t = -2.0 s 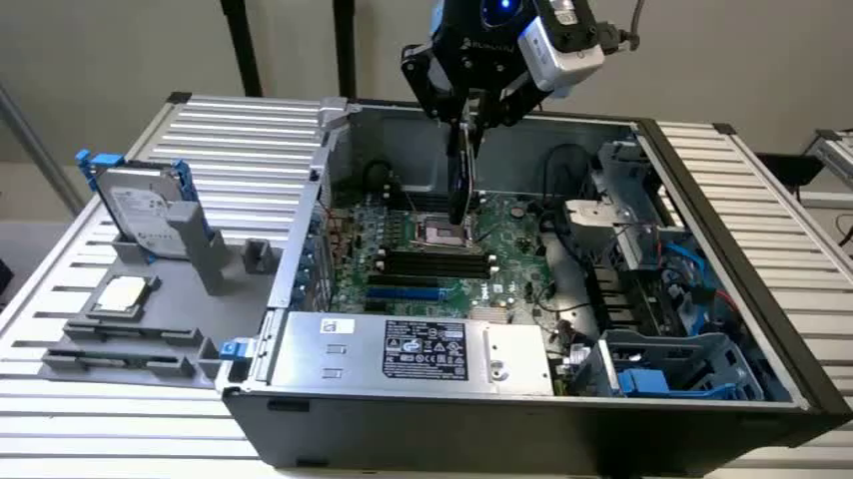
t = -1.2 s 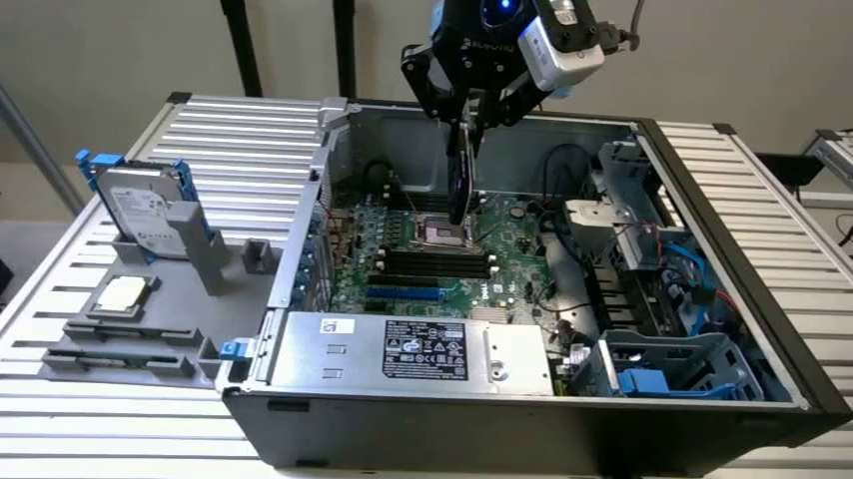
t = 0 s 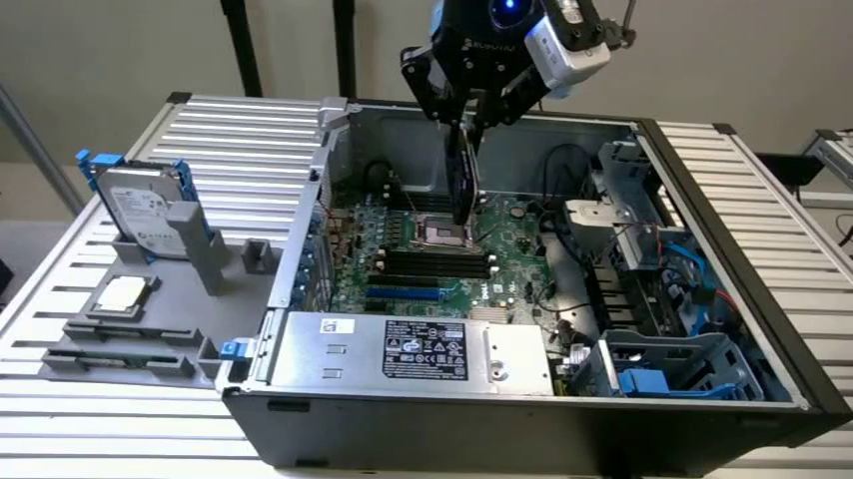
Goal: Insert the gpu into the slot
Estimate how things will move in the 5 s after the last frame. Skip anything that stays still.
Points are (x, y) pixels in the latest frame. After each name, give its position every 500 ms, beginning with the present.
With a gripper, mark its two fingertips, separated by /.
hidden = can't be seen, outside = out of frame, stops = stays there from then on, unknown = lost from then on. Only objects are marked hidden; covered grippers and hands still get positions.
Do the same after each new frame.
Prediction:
gripper: (466, 150)/(450, 149) (465, 150)/(449, 150) (464, 151)/(448, 152) (463, 152)/(448, 154) (462, 153)/(447, 156) (461, 154)/(447, 158) (460, 156)/(447, 160) (459, 158)/(447, 164) (458, 162)/(447, 168) (456, 166)/(447, 173) (455, 170)/(447, 178)

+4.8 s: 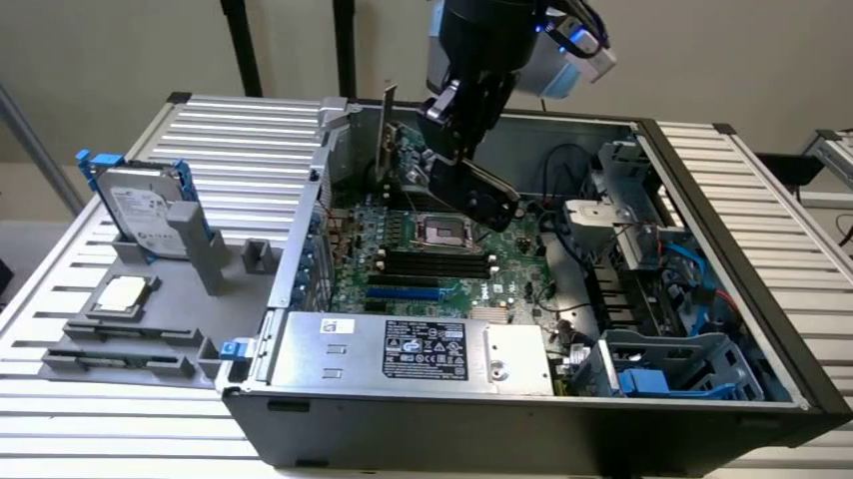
graphics card with black cooler: (449, 174) (448, 179) (447, 183) (446, 188) (446, 192) (445, 196) (444, 200) (444, 204) (442, 214) (437, 228) (425, 236)
gripper: (455, 168)/(447, 176) (454, 172)/(447, 180) (453, 176)/(447, 185) (452, 180)/(447, 189) (451, 184)/(448, 194) (450, 189)/(449, 199) (449, 193)/(449, 203) (449, 195)/(449, 206) (449, 207)/(449, 218) (445, 221)/(445, 233) (431, 228)/(431, 240)

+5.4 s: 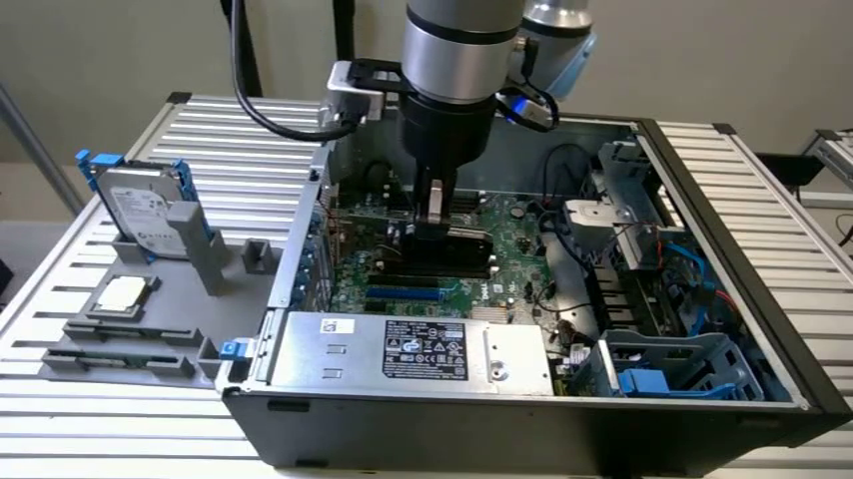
graphics card with black cooler: (414, 241) (408, 248) (406, 253) (404, 258) (402, 261) (401, 263) stops
gripper: (421, 232)/(421, 244) (416, 237)/(416, 249) (415, 243)/(414, 255) (414, 248)/(413, 260) (413, 254)/(412, 265) stops

